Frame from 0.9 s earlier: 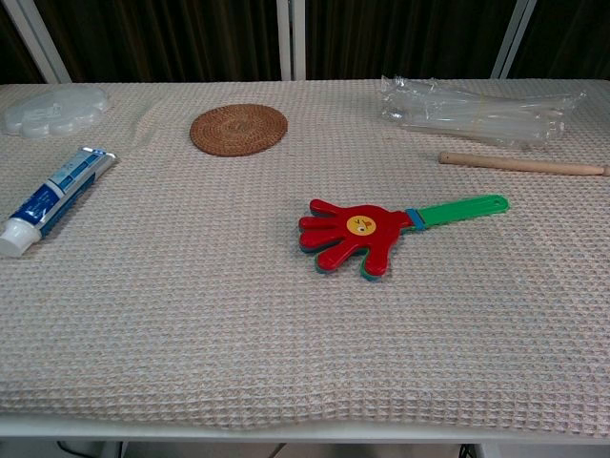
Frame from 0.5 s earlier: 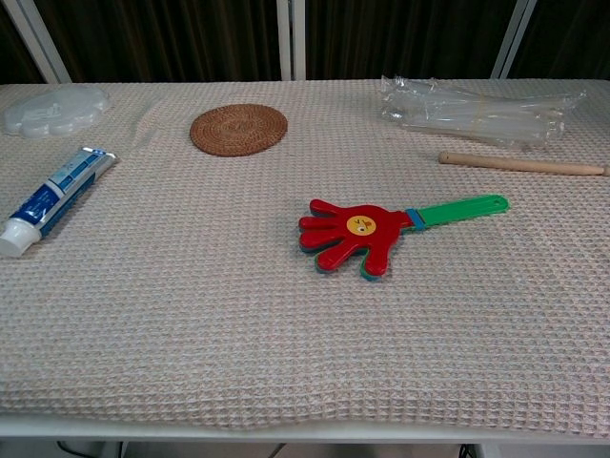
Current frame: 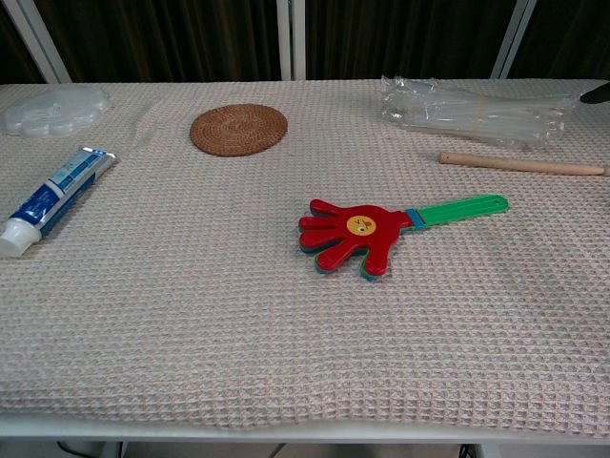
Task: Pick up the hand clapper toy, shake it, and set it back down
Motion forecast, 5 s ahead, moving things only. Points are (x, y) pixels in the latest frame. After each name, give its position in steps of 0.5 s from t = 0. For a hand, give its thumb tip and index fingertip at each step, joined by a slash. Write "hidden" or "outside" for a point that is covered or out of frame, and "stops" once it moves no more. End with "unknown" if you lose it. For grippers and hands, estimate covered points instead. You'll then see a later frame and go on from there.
red hand clapper toy with green handle: (389, 228) (389, 228) (389, 228) (389, 228) (390, 227) (377, 216) (367, 201) (363, 187) (376, 78) hidden hidden
five-fingered robot hand: (608, 160)/(580, 98) (473, 216)/(434, 149) (417, 236)/(383, 185) (409, 234)/(394, 207) (409, 230)/(399, 210) (400, 219)/(394, 198) (392, 203)/(388, 181) (386, 190)/(385, 169) (399, 91)/(405, 67) outside (439, 26)/(445, 20)

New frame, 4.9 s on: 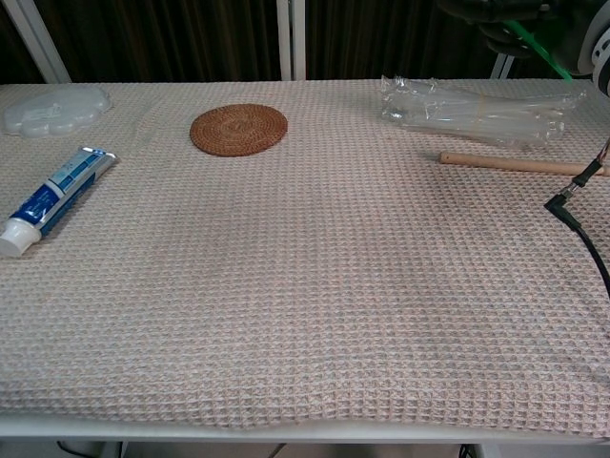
red hand clapper toy with green handle: hidden (415, 122) hidden hidden (410, 54) hidden hidden (391, 112) (371, 132) (354, 172) (361, 214)
five-fingered robot hand: (438, 2)/(447, 0) (440, 123)/(436, 98) (435, 0)/(441, 0) (434, 26)/(438, 9) (436, 63)/(436, 36) outside outside (415, 114)/(416, 90) (391, 136)/(394, 114) (380, 178)/(374, 129) (405, 216)/(376, 114)

